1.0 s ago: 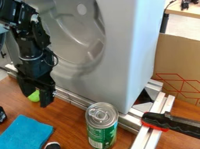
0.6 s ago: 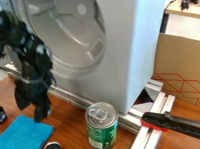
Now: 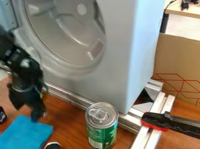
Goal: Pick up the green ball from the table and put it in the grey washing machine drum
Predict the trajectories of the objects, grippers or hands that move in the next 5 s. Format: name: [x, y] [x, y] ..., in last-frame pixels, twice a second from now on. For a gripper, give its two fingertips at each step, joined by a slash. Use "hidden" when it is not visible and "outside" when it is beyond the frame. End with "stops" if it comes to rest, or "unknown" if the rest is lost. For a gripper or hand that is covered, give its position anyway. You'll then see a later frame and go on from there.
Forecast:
green ball: hidden [34, 95] [34, 95] [35, 95] [36, 95] [34, 96] [31, 100] hidden hidden hidden [73, 52]
black robot gripper: [17, 109]/[34, 121] [21, 98]/[37, 107] [22, 101]/[38, 110] [23, 97]/[38, 106] [26, 99]/[41, 106] [25, 100]/[38, 105] [25, 98]/[38, 103] [32, 81]/[45, 88] [44, 71]/[57, 77] [58, 62]/[70, 68] [66, 57]/[79, 62]

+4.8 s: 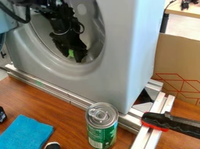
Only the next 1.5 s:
green ball: [72, 52] [73, 53] [78, 53] [78, 53]
black robot gripper: [66, 57]/[78, 62] [65, 56]/[80, 62] [51, 60]/[69, 67] [11, 92]/[31, 100]

